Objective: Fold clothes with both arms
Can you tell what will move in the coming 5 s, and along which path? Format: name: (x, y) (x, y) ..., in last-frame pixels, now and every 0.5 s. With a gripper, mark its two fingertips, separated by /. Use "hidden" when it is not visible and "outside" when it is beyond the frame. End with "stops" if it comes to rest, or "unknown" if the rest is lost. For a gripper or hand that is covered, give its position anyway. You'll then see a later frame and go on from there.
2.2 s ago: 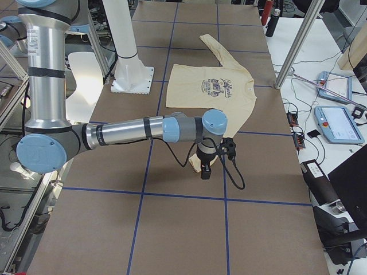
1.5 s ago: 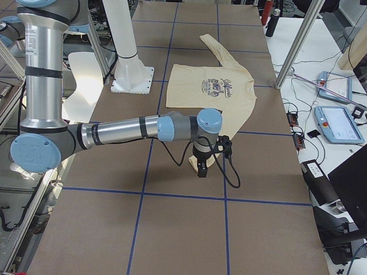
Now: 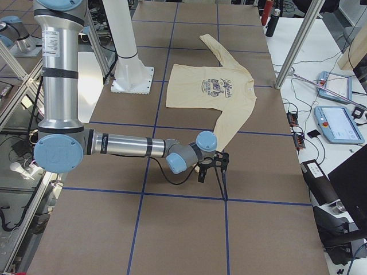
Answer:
cream long-sleeve printed shirt: (216, 93) (216, 93) (216, 93) (216, 93) (216, 93) (216, 92) (216, 90) (215, 87) (214, 85) stops
robot's left gripper: outside outside outside outside outside outside outside outside outside outside (214, 8)/(212, 11)
robot's right gripper: (205, 163)/(202, 179) (204, 162)/(199, 177) (202, 163)/(198, 176) (201, 164)/(198, 174) (199, 170)/(199, 170) (206, 148)/(206, 148) (221, 99)/(221, 99) (225, 67)/(225, 67) (223, 52)/(223, 53) (223, 52)/(223, 52) (226, 44)/(223, 53)

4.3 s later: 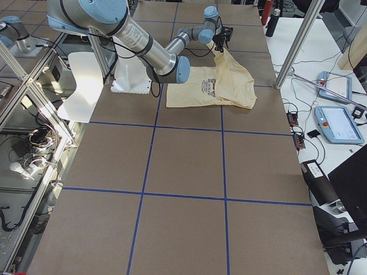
robot's left gripper: outside (213, 2)/(210, 5) (214, 16)/(213, 19) (210, 28)/(209, 30) (210, 31)/(210, 34) (210, 32)/(210, 34) (209, 33)/(208, 35) stops
robot's right gripper: (222, 52)/(222, 52) (225, 48)/(223, 53) (227, 47)/(222, 57) (225, 66)/(220, 77) (225, 75)/(219, 86) (224, 77)/(218, 88) (223, 80)/(217, 91) stops

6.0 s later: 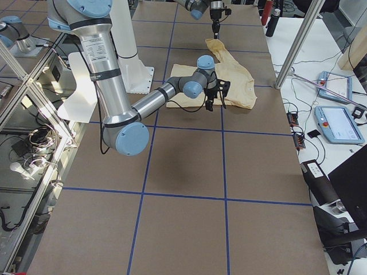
robot's left gripper: (216, 40)/(216, 40) (227, 55)/(227, 55) (220, 75)/(220, 75) (215, 88)/(215, 88) (217, 90)/(220, 90) (213, 77)/(218, 77) (206, 55)/(208, 56) (206, 50)/(209, 51) stops
robot's right gripper: (216, 100)/(211, 111) (215, 117)/(212, 129) (215, 121)/(212, 133) (215, 122)/(212, 134) (215, 121)/(212, 133) (206, 109)/(201, 121) (188, 98)/(180, 108) (179, 97)/(170, 106) (175, 99)/(167, 107) (172, 102)/(164, 109) (168, 105)/(166, 107)

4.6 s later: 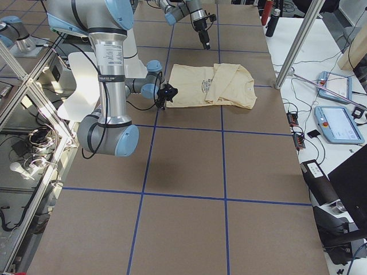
cream long-sleeve printed shirt: (210, 87) (210, 87) (210, 87) (209, 87) (209, 87) (208, 87) (208, 87) (208, 87) (208, 87) (206, 86) (202, 85)
robot's left gripper: (206, 49)/(209, 50) (206, 49)/(209, 50) (198, 49)/(201, 50) (179, 55)/(182, 58) (171, 60)/(173, 64) (169, 63)/(171, 66) (170, 65)/(172, 68) (171, 66)/(172, 69) (172, 67)/(172, 67) (171, 62)/(171, 62) (164, 56)/(164, 56)
robot's right gripper: (172, 102)/(164, 109) (167, 106)/(166, 107) (164, 105)/(164, 105) (161, 103)/(161, 103) (162, 103)/(161, 104) (161, 104)/(161, 104) (161, 104)/(161, 104) (161, 104)/(161, 104) (161, 104)/(161, 104) (160, 103)/(160, 103) (153, 100)/(153, 100)

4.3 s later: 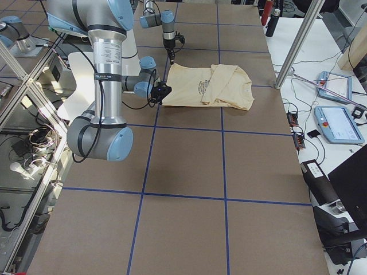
cream long-sleeve printed shirt: (208, 87) (204, 85) (199, 84) (197, 84) (205, 85) (213, 87) (216, 87) stops
robot's left gripper: (173, 65)/(173, 65) (167, 58)/(167, 58) (162, 53)/(162, 53) (166, 49)/(166, 49) (196, 52)/(196, 52) (216, 49)/(216, 49) (225, 58)/(225, 58) (229, 63)/(229, 63) (229, 64)/(230, 64) (231, 59)/(234, 60) (229, 52)/(233, 52)
robot's right gripper: (161, 104)/(161, 104) (156, 101)/(156, 101) (149, 99)/(149, 99) (156, 93)/(156, 93) (194, 90)/(194, 90) (219, 93)/(219, 93) (231, 101)/(231, 101) (234, 107)/(234, 107) (236, 106)/(235, 107) (243, 99)/(237, 105) (232, 99)/(224, 106)

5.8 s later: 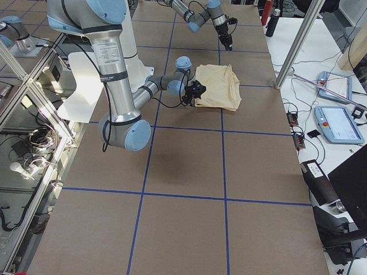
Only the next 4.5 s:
cream long-sleeve printed shirt: (217, 88) (217, 88) (216, 88) (214, 88) (204, 91) (190, 95) (182, 97) stops
robot's left gripper: (228, 50)/(231, 50) (227, 50)/(231, 51) (227, 50)/(231, 50) (228, 49)/(231, 50) (226, 47)/(228, 47) (213, 49)/(216, 49) (196, 61)/(199, 63) (188, 70)/(190, 72) (187, 72)/(189, 74) (189, 73)/(189, 73)
robot's right gripper: (200, 99)/(192, 106) (198, 101)/(191, 107) (199, 103)/(195, 107) (196, 102)/(196, 102) (168, 99)/(168, 99) (149, 92)/(148, 93) (173, 84)/(163, 90) (193, 84)/(182, 93) (196, 87)/(185, 96) (197, 88)/(186, 96)

